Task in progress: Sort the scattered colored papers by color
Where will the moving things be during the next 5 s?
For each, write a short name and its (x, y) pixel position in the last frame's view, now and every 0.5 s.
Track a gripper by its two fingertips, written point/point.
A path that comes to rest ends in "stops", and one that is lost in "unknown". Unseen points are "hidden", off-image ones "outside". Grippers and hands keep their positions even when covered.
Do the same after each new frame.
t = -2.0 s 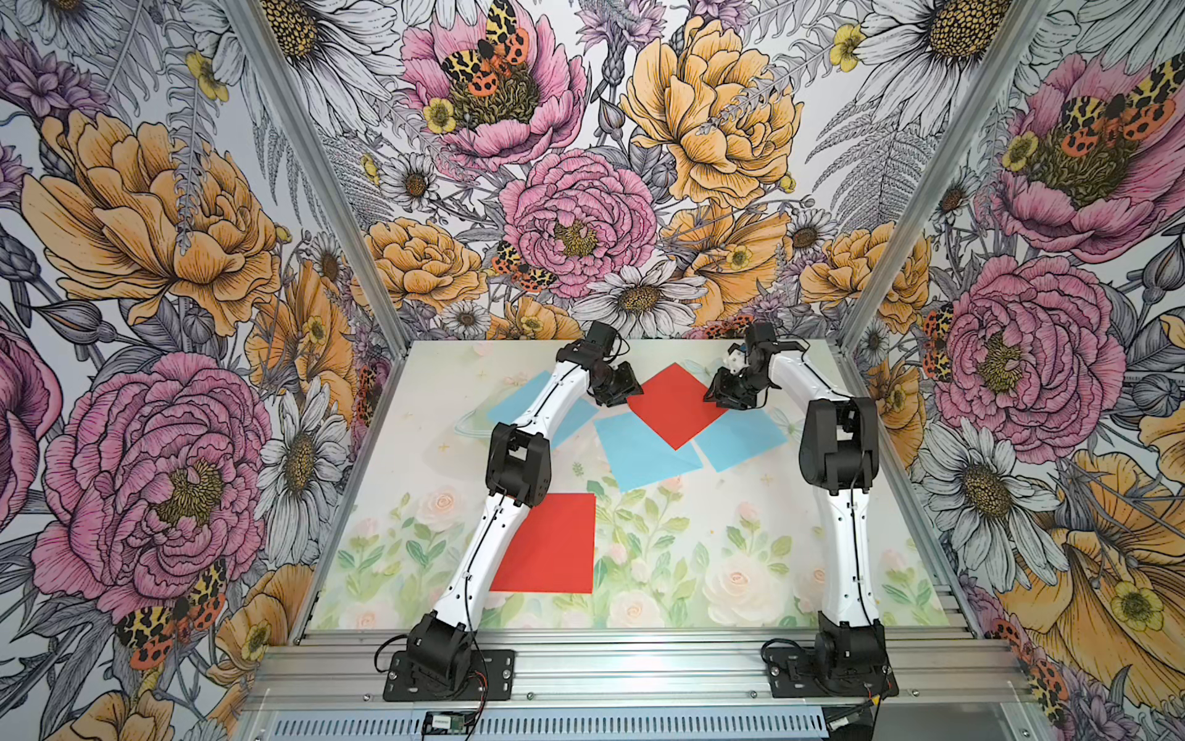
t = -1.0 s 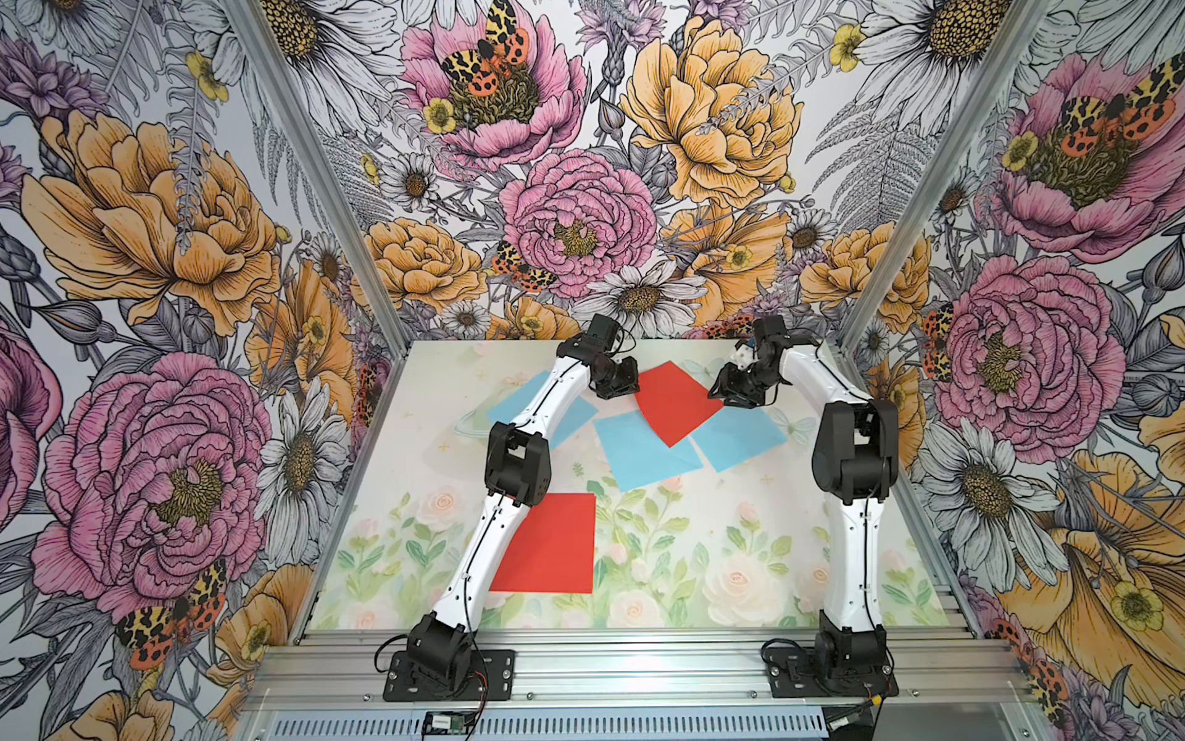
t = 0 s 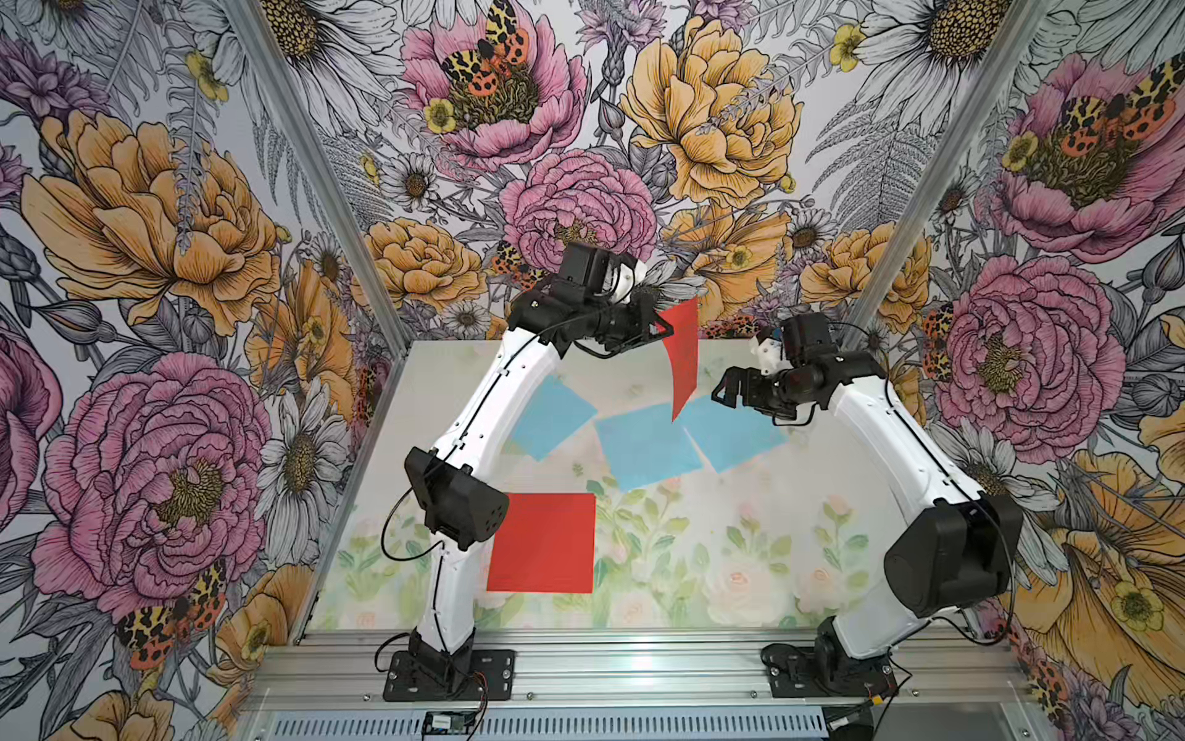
red paper square: (681, 352) (652, 427) (610, 506) (595, 536) (567, 543) (556, 542) (550, 541) stops
left gripper: (668, 333)/(672, 330) (630, 399)/(634, 396) (598, 470)/(604, 466) (572, 493)/(578, 491) (552, 495)/(557, 491) (545, 492)/(552, 490) (539, 492)/(547, 490) (535, 493)/(542, 491) (533, 493)/(544, 491) (523, 486)/(539, 487) (502, 460)/(523, 467)
right gripper: (711, 396)/(720, 404) (702, 413)/(712, 421) (690, 413)/(701, 421) (651, 437)/(662, 445) (620, 484)/(629, 487) (586, 492)/(593, 496) (570, 497)/(576, 501) (568, 498)/(574, 501) (565, 497)/(570, 501) (565, 498)/(570, 502) (578, 485)/(585, 489)

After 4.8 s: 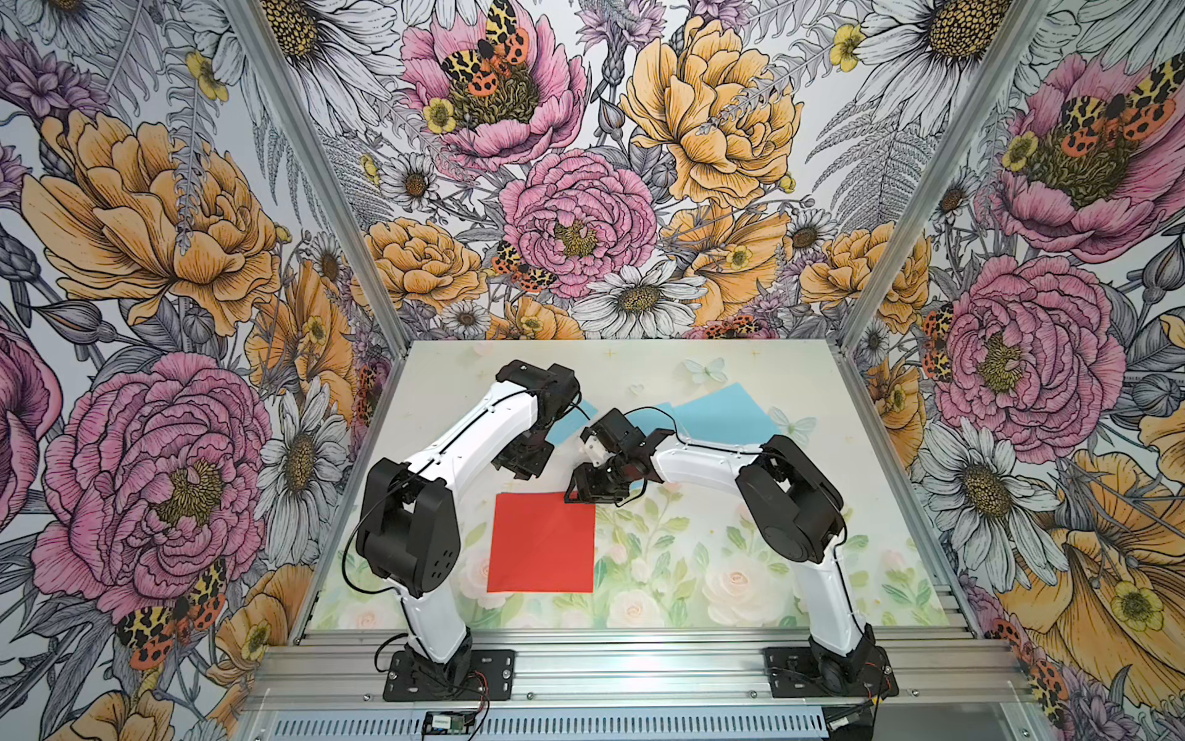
blue paper square: (648, 446) (648, 446) (648, 446) (648, 446) (648, 446) (648, 446) (648, 446) (649, 446) (652, 442) (673, 441) (701, 481)
left gripper: (504, 472)/(526, 480) (500, 435)/(517, 443) (572, 432)/(596, 430) (581, 424)/(604, 422) (576, 422)/(600, 421) (578, 422)/(602, 421) (582, 422)/(604, 421) (596, 428)/(609, 425) (607, 425)/(614, 422) (663, 419)/(668, 415) (716, 460)/(723, 455)
right gripper: (565, 498)/(570, 502) (604, 459)/(613, 463) (655, 445)/(663, 448) (674, 454)/(681, 458) (674, 458)/(681, 461) (674, 459)/(681, 463) (674, 459)/(681, 463) (673, 458)/(680, 462) (678, 433)/(686, 438) (711, 405)/(720, 412) (752, 422)/(762, 432)

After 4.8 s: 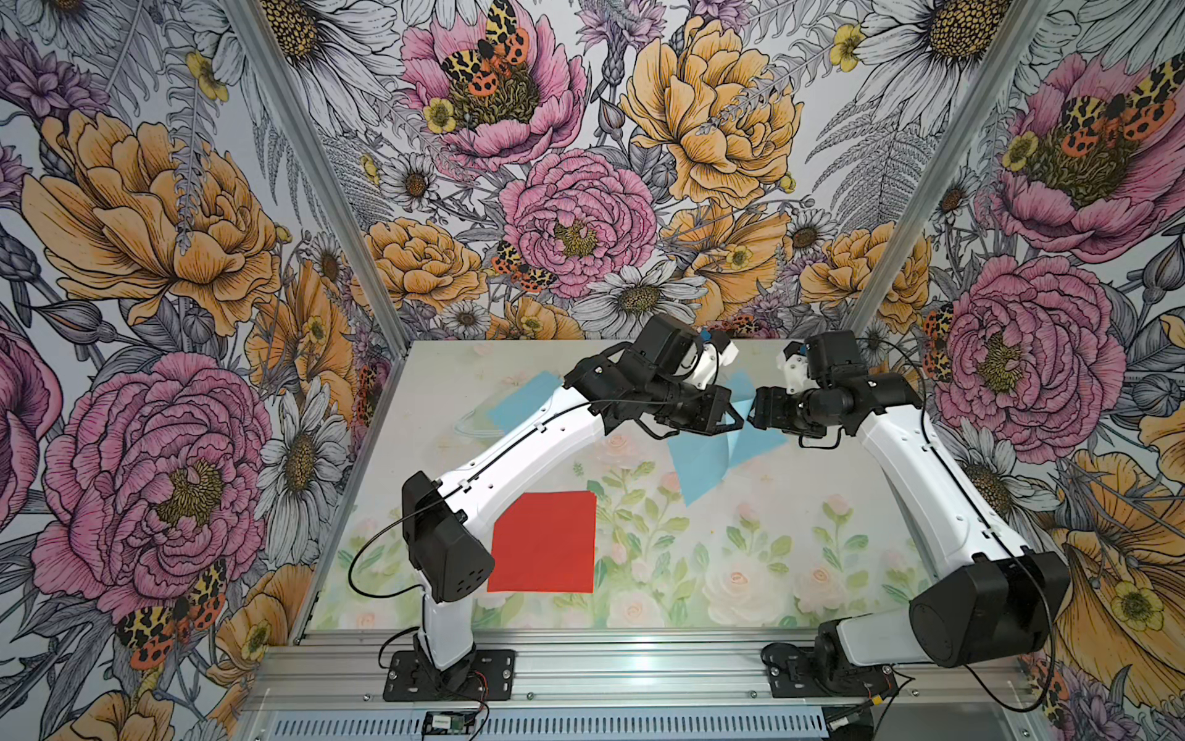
blue paper square: (700, 448) (701, 525) (692, 543) (661, 546) stops
left gripper: (737, 428)/(743, 422) (687, 505)/(694, 500) (651, 524)/(658, 525) (615, 525)/(622, 527) (616, 515)/(624, 517) (618, 516)/(625, 518) (617, 517)/(626, 521) (604, 504)/(626, 513) (518, 430)/(533, 439) (565, 426)/(585, 430) (622, 414)/(645, 413)
right gripper: (746, 417)/(755, 426) (759, 429)/(770, 440) (750, 448)/(761, 458) (743, 452)/(752, 462) (721, 488)/(727, 494) (697, 498)/(703, 502) (693, 500)/(698, 504) (693, 500)/(698, 504) (691, 493)/(698, 496) (714, 446)/(723, 451) (750, 429)/(758, 433)

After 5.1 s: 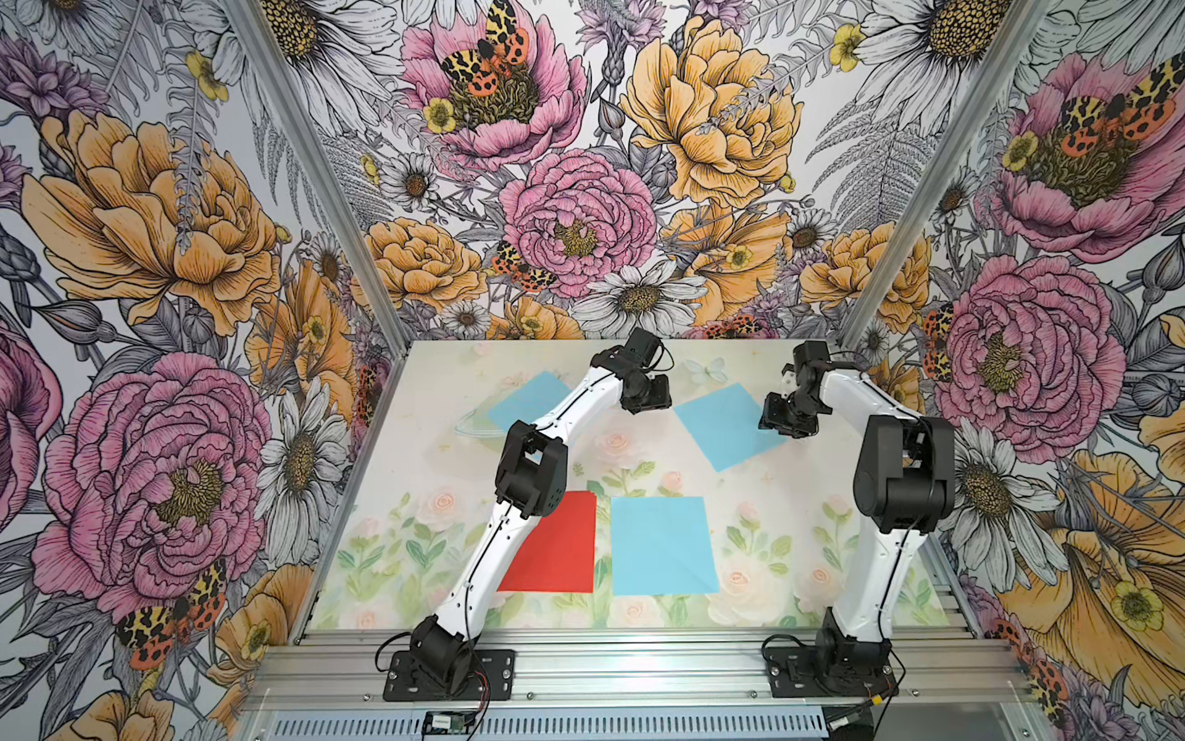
left gripper: (633, 411)/(657, 409) (647, 417)/(671, 412) (661, 422)/(685, 416) (667, 424)/(689, 417) (654, 419)/(678, 413) (655, 417)/(683, 411) (658, 420)/(683, 414) (660, 423)/(683, 417) (663, 423)/(686, 417) (669, 421)/(691, 414) (680, 419)/(702, 408)

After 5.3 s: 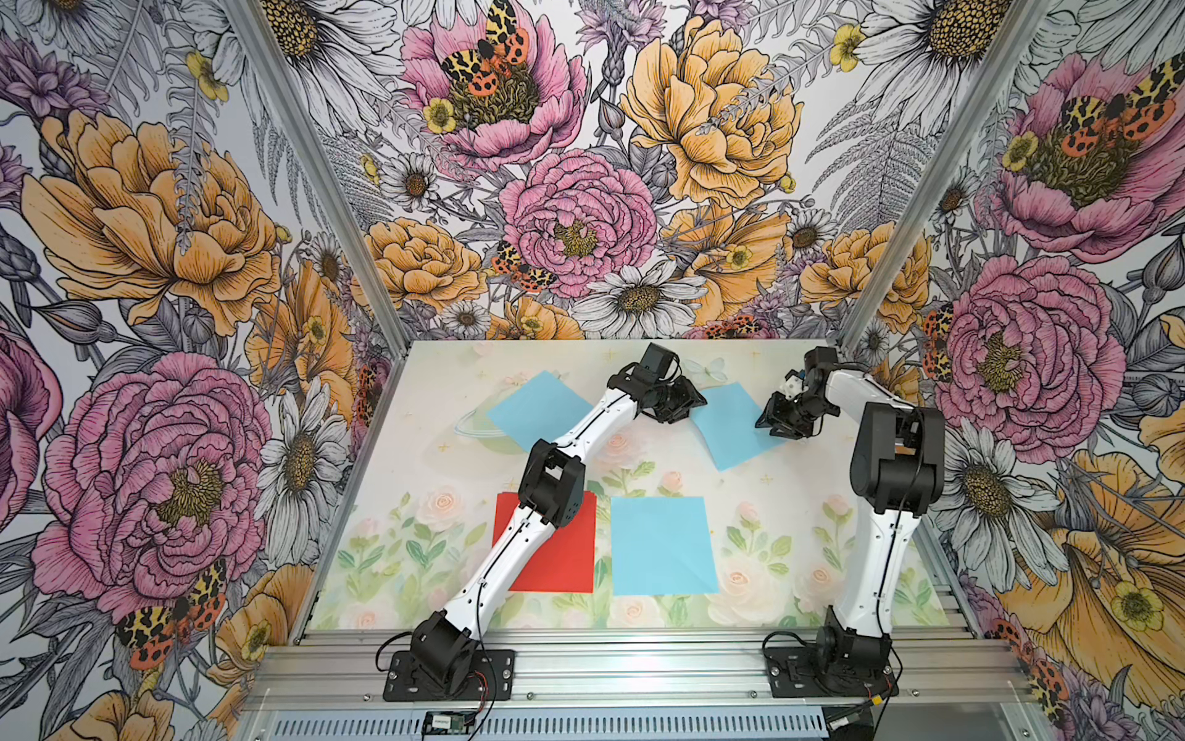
blue paper square: (731, 426) (737, 426) (739, 430) (742, 428) (740, 423) (735, 428) (743, 424) (700, 528) (690, 534) (680, 540) (670, 546)
left gripper: (685, 419)/(707, 404) (696, 430)/(713, 409) (702, 437)/(714, 414) (709, 436)/(718, 411) (704, 428)/(712, 408) (689, 437)/(698, 428) (722, 402)/(728, 396) (667, 493)/(674, 489) (655, 501)/(662, 498) (643, 509)/(651, 506) (631, 517)/(639, 515)
right gripper: (755, 424)/(761, 428) (755, 424)/(761, 428) (755, 424)/(761, 428) (755, 424)/(761, 428) (755, 424)/(761, 428) (755, 424)/(761, 428) (779, 350)/(791, 358) (763, 408)/(781, 422) (737, 439)/(751, 451) (711, 471)/(721, 479) (685, 502)/(691, 508)

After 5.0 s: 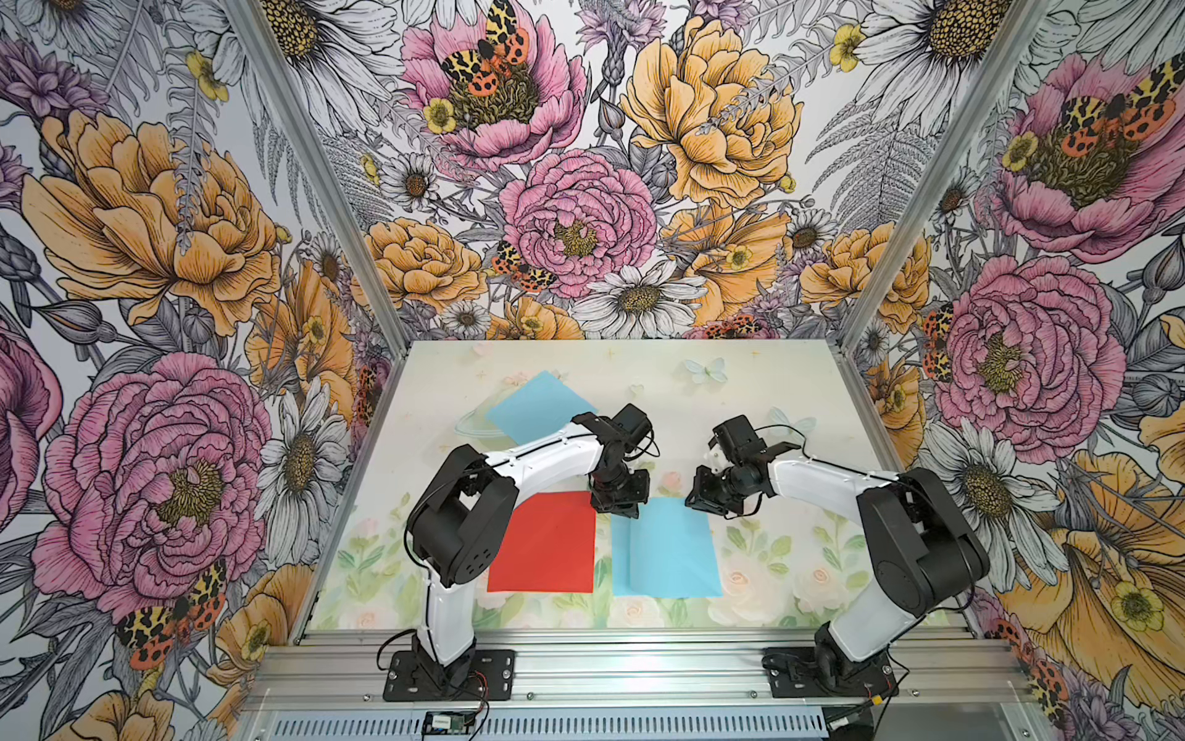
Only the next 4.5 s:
left gripper: (631, 517)/(639, 515) (629, 517)/(637, 515) (626, 517)/(635, 515) (574, 482)/(591, 478) (529, 454)/(552, 447) (495, 435)/(519, 425) (474, 424)/(500, 411) (476, 417)/(500, 404) (474, 421)/(498, 408) (495, 442)/(513, 429)
right gripper: (685, 502)/(691, 508) (684, 503)/(690, 508) (683, 504)/(689, 508) (683, 500)/(689, 504) (666, 479)/(673, 483) (622, 431)/(632, 436) (598, 396)/(609, 404) (585, 398)/(596, 406) (581, 401)/(592, 409) (583, 406)/(591, 414)

